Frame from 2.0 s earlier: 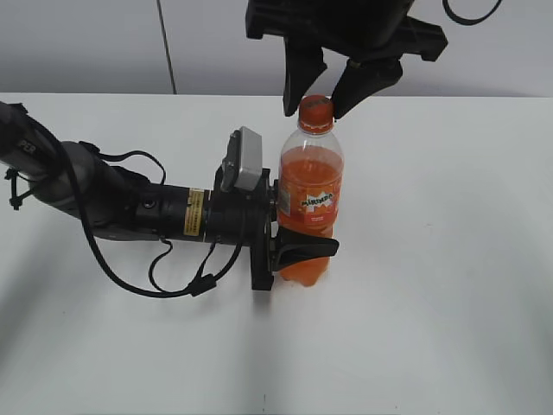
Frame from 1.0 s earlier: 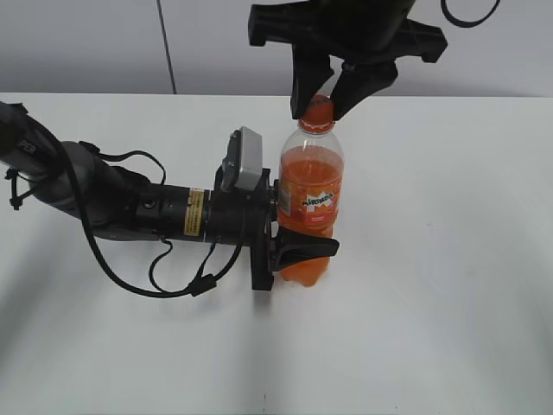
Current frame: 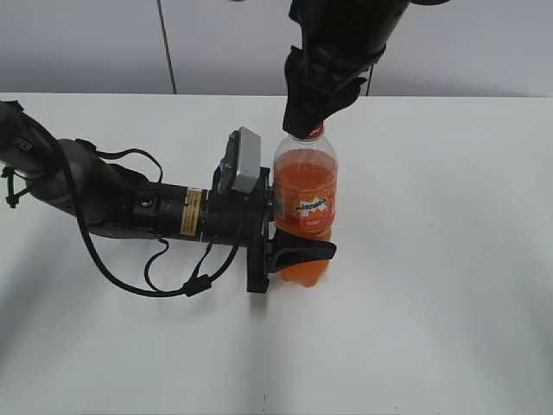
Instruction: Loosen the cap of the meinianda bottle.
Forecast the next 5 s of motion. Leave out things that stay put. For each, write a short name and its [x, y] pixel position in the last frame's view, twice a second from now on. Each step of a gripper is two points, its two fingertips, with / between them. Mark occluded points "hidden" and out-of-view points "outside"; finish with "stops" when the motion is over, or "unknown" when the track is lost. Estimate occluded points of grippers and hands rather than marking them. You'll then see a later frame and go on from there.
orange bottle cap: [306, 117] [306, 117] [306, 117] [306, 117] [308, 114] [315, 110] stops
robot's right gripper: [293, 131]/[302, 112] [303, 136]/[292, 112] [309, 136]/[287, 114] [309, 136]/[287, 114] [312, 135]/[290, 113] [312, 134]/[289, 110] [301, 138]/[276, 111] [264, 123]/[250, 92] [257, 118]/[265, 95] [258, 49]/[286, 39] [292, 35]/[328, 34]

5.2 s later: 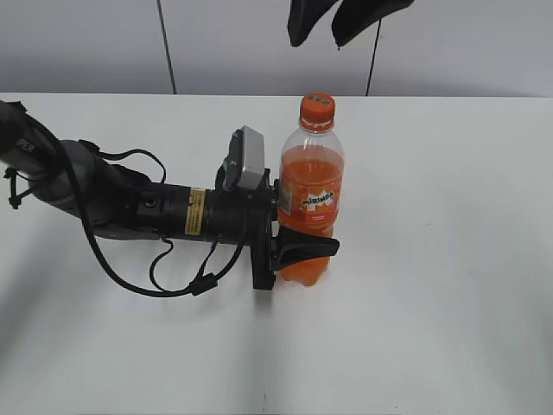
robot's right gripper: [299, 38]/[335, 39] [309, 65]/[347, 66] [295, 83]/[333, 85] [295, 107]/[332, 108] [297, 112]/[332, 113] [302, 114]/[329, 110] [311, 120]/[323, 103] [320, 122]/[313, 99] [316, 121]/[297, 101] [315, 121]/[297, 101] [315, 125]/[298, 96]

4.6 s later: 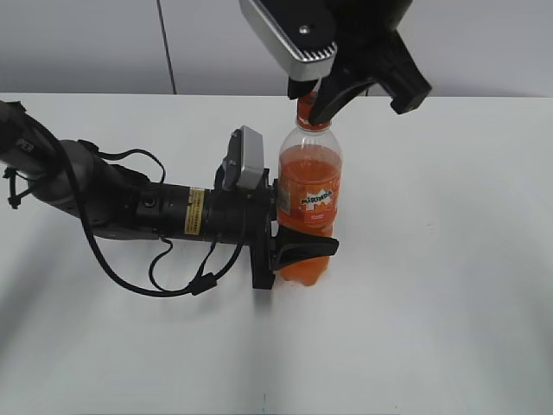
robot's right gripper: [315, 121]/[298, 101] [314, 126]/[297, 96] [262, 88]/[264, 58] [279, 58]/[313, 53] [291, 68]/[328, 69] [300, 87]/[336, 86] [301, 106]/[338, 105] [303, 108]/[333, 107] [301, 111]/[326, 107] [302, 120]/[313, 102] [306, 124]/[303, 101]

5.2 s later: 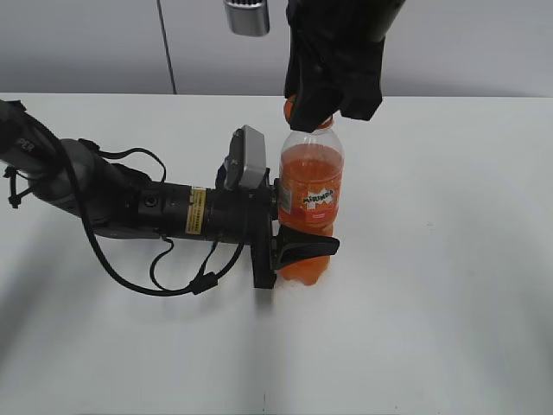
orange bottle cap: [302, 109] [314, 76] [364, 59] [463, 84] [533, 124] [512, 201] [498, 224] [491, 230] [487, 234] stops
robot's left gripper: [329, 224]/[333, 250] [329, 224]/[333, 250] [329, 225]/[333, 250] [329, 223]/[333, 248] [329, 222]/[334, 247] [330, 221]/[334, 246] [329, 221]/[334, 246] [329, 221]/[334, 246] [329, 221]/[334, 246] [325, 227]/[331, 255] [327, 198]/[333, 228]
robot's right gripper: [301, 125]/[296, 103] [312, 92]/[312, 68] [345, 67]/[367, 54] [448, 42]/[474, 37] [525, 129]/[550, 129] [500, 202]/[520, 205] [491, 226]/[511, 228] [488, 234]/[510, 236] [478, 223]/[514, 228] [474, 169]/[510, 175] [474, 149]/[510, 155]

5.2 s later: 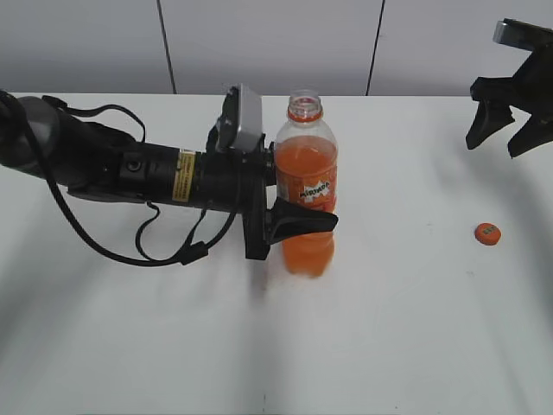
orange Mirinda soda bottle: [307, 188] [305, 193] [304, 198] stops
robot's left gripper: [330, 188]/[335, 219] [333, 173]/[336, 206] [333, 191]/[336, 223] [340, 151]/[344, 193] [337, 62]/[348, 108] outside [45, 52]/[102, 61] outside outside outside outside
robot's right gripper: [474, 149]/[510, 155] [475, 146]/[510, 152] [476, 145]/[512, 151] [477, 145]/[513, 151] [480, 129]/[516, 135] [489, 72]/[526, 80] [493, 62]/[530, 70] [506, 49]/[543, 57] outside outside outside

